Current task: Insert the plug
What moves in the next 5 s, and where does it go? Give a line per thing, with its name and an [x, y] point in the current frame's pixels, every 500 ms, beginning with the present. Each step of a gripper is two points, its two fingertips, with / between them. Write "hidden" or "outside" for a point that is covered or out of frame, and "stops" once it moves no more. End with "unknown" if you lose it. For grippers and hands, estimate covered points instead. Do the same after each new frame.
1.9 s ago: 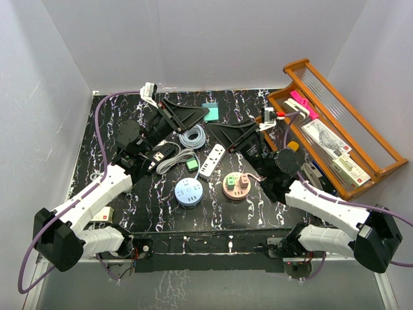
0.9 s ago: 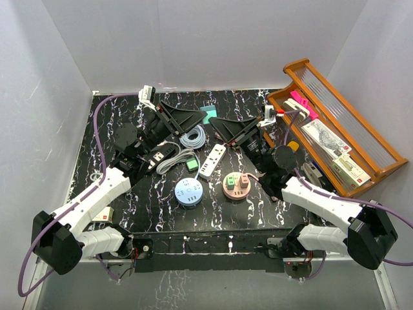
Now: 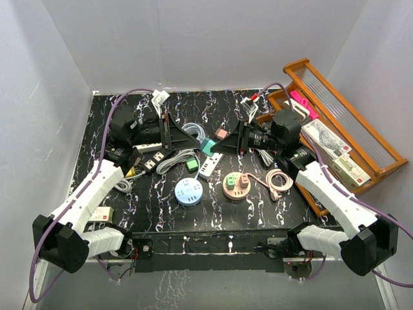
teal plug adapter: [208, 147] [208, 154] [212, 151] [211, 141] [209, 140] [209, 142] [217, 145] [219, 147] stops
robot's left gripper: [199, 143]/[200, 144] [205, 151]/[205, 151] [206, 149]/[206, 149] [206, 141]/[206, 139] [206, 139]/[205, 138] [190, 143]/[198, 141] [146, 139]/[165, 141] [135, 146]/[155, 145] stops
robot's right gripper: [211, 148]/[212, 147] [210, 154]/[211, 152] [209, 150]/[211, 148] [213, 141]/[214, 143] [209, 137]/[209, 139] [208, 138]/[211, 140] [221, 141]/[226, 143] [219, 143]/[225, 145] [219, 146]/[225, 149] stops

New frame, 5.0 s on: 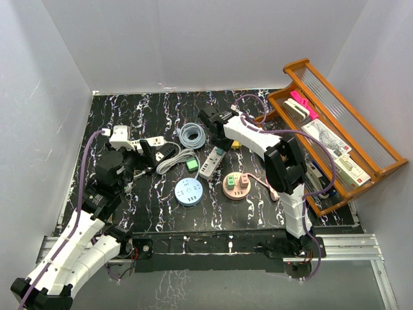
robot's left gripper: [134, 146]/[155, 146] [135, 146]/[156, 146] [136, 146]/[156, 146] [140, 147]/[160, 147] [159, 146]/[177, 147] [161, 144]/[178, 145] stops
robot's right gripper: [221, 147]/[226, 150] [221, 148]/[225, 151] [221, 148]/[226, 151] [220, 132]/[236, 142] [235, 137]/[247, 146] [233, 139]/[245, 150] [232, 139]/[245, 148] [234, 140]/[247, 148] [234, 145]/[248, 150] [235, 141]/[248, 148] [239, 144]/[247, 149]

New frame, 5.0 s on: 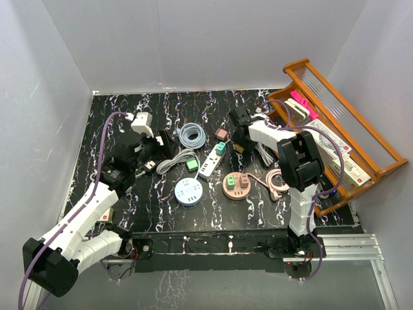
yellow plug adapter: [239, 147] [234, 139] [232, 127] [236, 124] [233, 123] [233, 123] [234, 124] [206, 146] hidden [214, 154] [215, 156]
robot's left gripper: [160, 143]/[178, 143] [179, 150]/[194, 151] [205, 142]/[221, 146] [224, 129]/[240, 135] [229, 121]/[241, 124] [233, 123]/[239, 125] [233, 124]/[240, 126] [202, 141]/[208, 144] [199, 165]/[205, 168] [210, 155]/[215, 158] [211, 159]/[217, 162]
robot's right gripper: [239, 143]/[247, 149] [235, 139]/[242, 145] [231, 123]/[233, 132] [235, 119]/[235, 128] [235, 118]/[234, 128] [235, 117]/[233, 127] [234, 117]/[233, 135] [239, 127]/[247, 142] [239, 136]/[251, 147] [252, 139]/[265, 150] [268, 137]/[281, 149]

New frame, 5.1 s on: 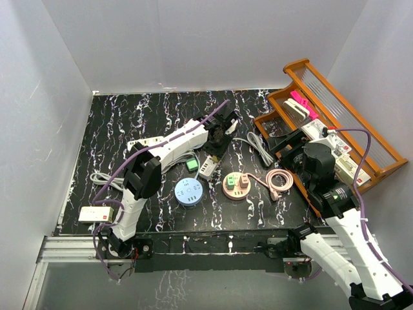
robot's left gripper: [213, 156]/[218, 159] [210, 156]/[216, 159] [211, 157]/[216, 160] [211, 160]/[216, 162] [210, 160]/[215, 162] [210, 161]/[216, 163] [210, 160]/[216, 163] [202, 143]/[218, 149] [176, 143]/[194, 149] [161, 139]/[180, 145] [160, 141]/[179, 146]
robot's right gripper: [269, 138]/[282, 151] [270, 138]/[283, 150] [270, 138]/[283, 151] [270, 138]/[283, 151] [271, 139]/[284, 151] [272, 139]/[285, 151] [272, 140]/[285, 152] [267, 141]/[280, 152] [247, 145]/[263, 153] [216, 125]/[234, 124] [211, 134]/[227, 128]

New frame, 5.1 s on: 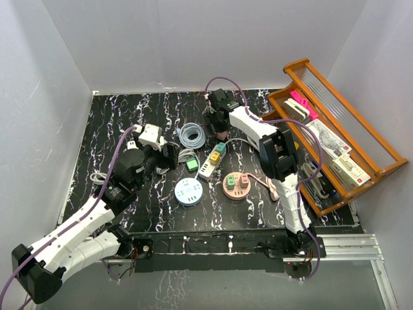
pink plug adapter: [221, 134] [221, 135] [221, 134] [219, 130] [215, 132] [214, 142] [213, 144] [213, 143] [210, 143] [198, 144] [193, 166]
robot's left gripper: [160, 141]/[179, 146] [161, 141]/[181, 147] [163, 142]/[183, 148] [167, 143]/[186, 149] [183, 137]/[200, 144] [197, 140]/[209, 147] [207, 140]/[219, 146] [209, 140]/[219, 144] [214, 145]/[219, 147] [196, 139]/[202, 141] [187, 171]/[191, 175]
robot's right gripper: [212, 136]/[227, 130] [214, 139]/[226, 132] [216, 135]/[224, 131] [214, 110]/[223, 111] [213, 130]/[218, 136] [214, 138]/[215, 147] [215, 140]/[214, 151] [217, 137]/[216, 148] [216, 139]/[216, 149] [225, 142]/[230, 162] [238, 151]/[248, 167]

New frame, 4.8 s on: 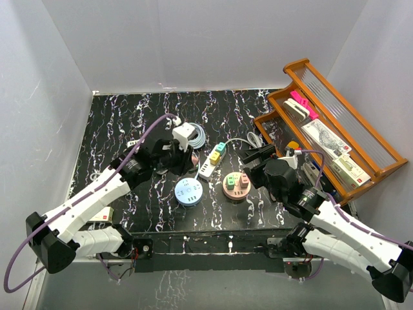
pink plug adapter: [194, 159] [191, 175] [186, 179] [186, 181] stops
robot's left gripper: [188, 161]/[193, 165] [189, 168]/[192, 174] [185, 174]/[187, 180] [183, 178]/[185, 183] [184, 178]/[186, 183] [183, 179]/[185, 184] stops

